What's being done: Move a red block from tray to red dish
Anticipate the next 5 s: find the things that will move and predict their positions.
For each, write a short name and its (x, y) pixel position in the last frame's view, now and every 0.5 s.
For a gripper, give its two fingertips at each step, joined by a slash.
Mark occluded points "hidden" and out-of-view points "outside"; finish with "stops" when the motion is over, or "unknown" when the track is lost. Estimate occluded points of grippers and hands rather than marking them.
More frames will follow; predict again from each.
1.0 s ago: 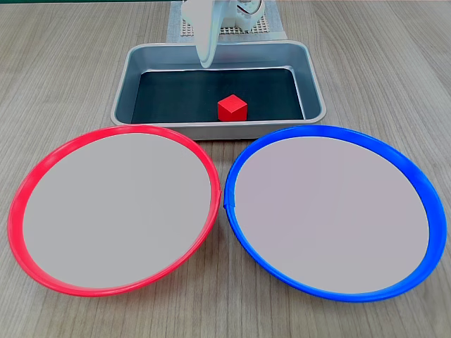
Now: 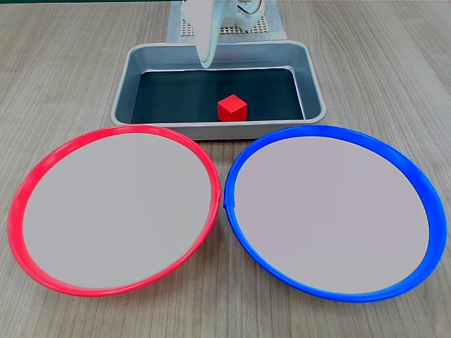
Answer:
red block: (233, 109) (233, 109) (233, 109) (233, 109) (231, 109) (224, 91) (202, 55) (135, 87) (122, 184) (142, 215) (136, 222)
white robot gripper: (206, 68)/(204, 62) (209, 70)/(206, 68) (212, 72)/(208, 73) (211, 84)/(227, 99) (216, 104)/(240, 120) (214, 92)/(232, 104) (185, 65)/(214, 63) (141, 79)/(126, 82) (125, 180)/(111, 200) (140, 207)/(124, 237) (167, 161)/(156, 178)

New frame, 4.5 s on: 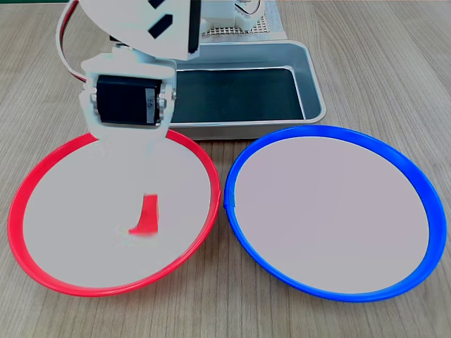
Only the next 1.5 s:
red block: (142, 215) (136, 222) (131, 228) (126, 235)
white robot gripper: (140, 207)/(124, 237) (167, 161)/(156, 178) (194, 114)/(188, 120) (221, 68)/(220, 61)

